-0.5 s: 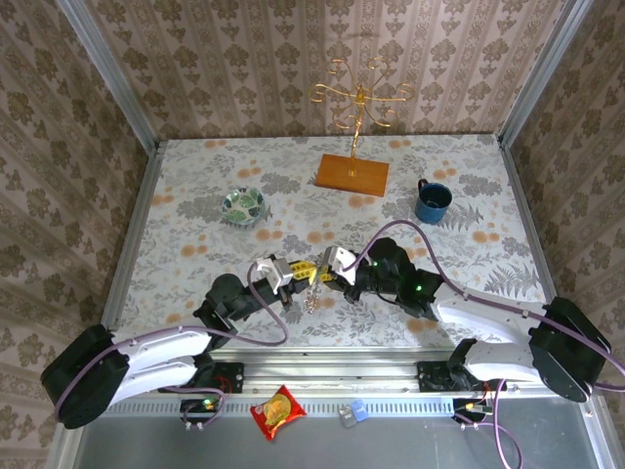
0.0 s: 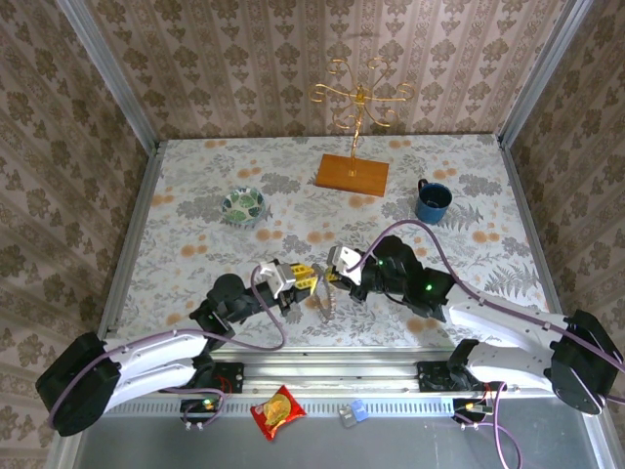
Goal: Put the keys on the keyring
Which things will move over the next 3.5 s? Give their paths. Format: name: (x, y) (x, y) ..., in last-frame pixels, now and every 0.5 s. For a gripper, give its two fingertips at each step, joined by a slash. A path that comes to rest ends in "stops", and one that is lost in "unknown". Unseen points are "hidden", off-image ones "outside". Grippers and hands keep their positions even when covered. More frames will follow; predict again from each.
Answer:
metal disc with keyrings: (323, 292) (300, 291) (277, 289) (301, 287) (317, 284) stops
robot's left gripper: (313, 271)/(317, 278) (262, 235)/(294, 262) (193, 224)/(236, 227) (196, 232)/(237, 231) (192, 234)/(231, 231) (178, 236)/(216, 231) (180, 237)/(216, 234) (187, 228)/(221, 227)
robot's right gripper: (327, 273)/(327, 272) (313, 268)/(313, 267) (274, 273)/(275, 273) (327, 267)/(328, 267) (355, 277)/(356, 275) (362, 263)/(379, 238) (410, 234)/(443, 227) (409, 224)/(442, 220)

